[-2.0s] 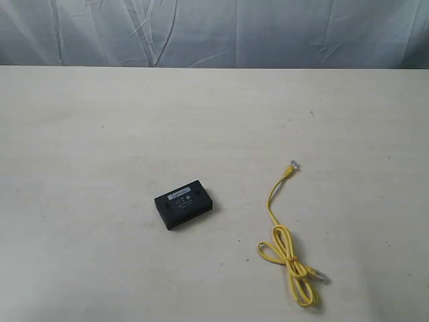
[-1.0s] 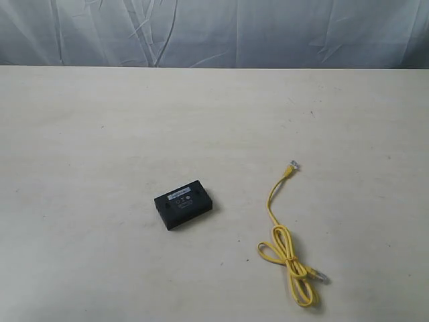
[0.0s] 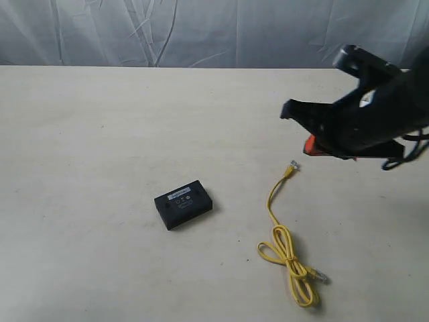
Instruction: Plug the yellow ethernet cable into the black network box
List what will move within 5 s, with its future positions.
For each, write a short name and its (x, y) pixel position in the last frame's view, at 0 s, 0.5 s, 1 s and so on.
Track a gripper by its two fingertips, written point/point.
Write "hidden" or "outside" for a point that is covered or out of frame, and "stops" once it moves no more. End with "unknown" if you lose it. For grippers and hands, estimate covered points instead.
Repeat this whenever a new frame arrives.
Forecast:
yellow ethernet cable: (289, 252) (289, 252) (290, 254) (292, 258) (351, 229) (363, 219) (337, 228) (314, 230) (306, 231) (305, 226) (315, 225)
robot's left gripper: outside outside outside outside outside outside outside outside (64, 151)/(64, 151) (136, 183)/(136, 183) (148, 190)/(148, 190)
robot's right gripper: (308, 152)/(308, 152) (286, 180)/(286, 180) (271, 176)/(290, 187) (278, 189)/(281, 191) (284, 175)/(286, 175) (289, 219)/(290, 218) (262, 228)/(263, 227) (243, 233)/(244, 232) (238, 241)/(239, 240) (235, 230)/(236, 228) (243, 228)/(244, 227)

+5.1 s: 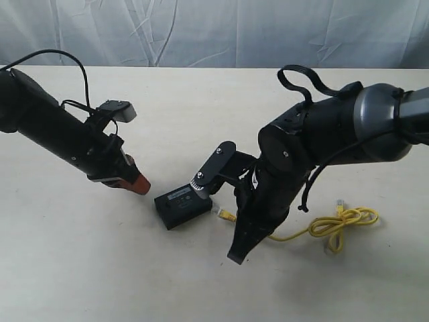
yellow ethernet cable: (318, 225) (313, 227) (308, 225) (306, 222) (304, 221) (305, 217) (300, 217) (295, 217) (295, 218) (297, 219) (298, 221)
robot's left gripper: (150, 192)/(150, 192) (158, 195)/(159, 196) (158, 199)/(159, 199) (170, 209)/(170, 209) (169, 208)/(170, 208) (171, 203)/(171, 203) stops
robot's right gripper: (250, 232)/(251, 230) (241, 233)/(242, 232) (246, 225)/(247, 224) (233, 235)/(233, 233) (241, 231)/(241, 229) (238, 227)/(239, 226) (228, 234)/(229, 232) (230, 234)/(230, 233) (229, 233)/(229, 232) (232, 235)/(233, 233) (229, 233)/(230, 232)

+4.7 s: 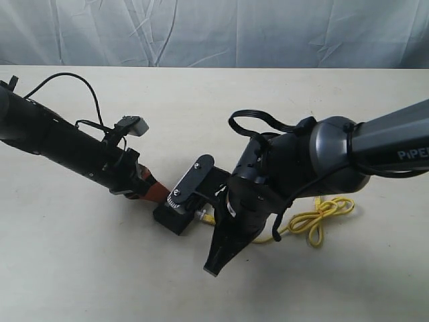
yellow ethernet cable: (298, 220) (298, 221) (302, 216) (306, 218) (300, 219) (299, 222) (298, 224) stops
robot's left gripper: (171, 200)/(171, 200) (171, 200)/(171, 200) (171, 200)/(171, 200) (171, 200)/(171, 200) (171, 200)/(171, 200) (171, 200)/(171, 200) (171, 199)/(171, 199) (171, 199)/(171, 199) (171, 197)/(171, 197) (111, 147)/(111, 147) (14, 110)/(15, 110)
robot's right gripper: (232, 234)/(232, 233) (230, 234)/(231, 232) (235, 222)/(236, 220) (238, 231)/(239, 229) (230, 229)/(231, 227) (230, 227)/(231, 225) (229, 228)/(230, 227) (224, 225)/(225, 224) (203, 228)/(221, 203) (279, 156)/(279, 156) (386, 136)/(386, 136)

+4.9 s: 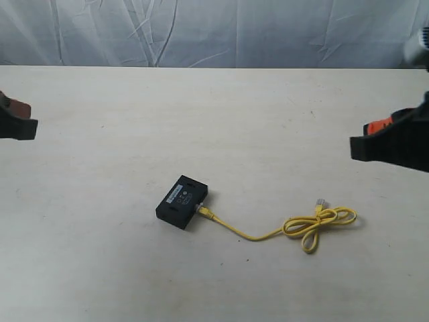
robot's left gripper: (27, 113)/(27, 113) outside outside outside outside outside outside outside outside outside outside
robot's right gripper: (371, 136)/(371, 136) outside outside outside outside outside outside outside stops

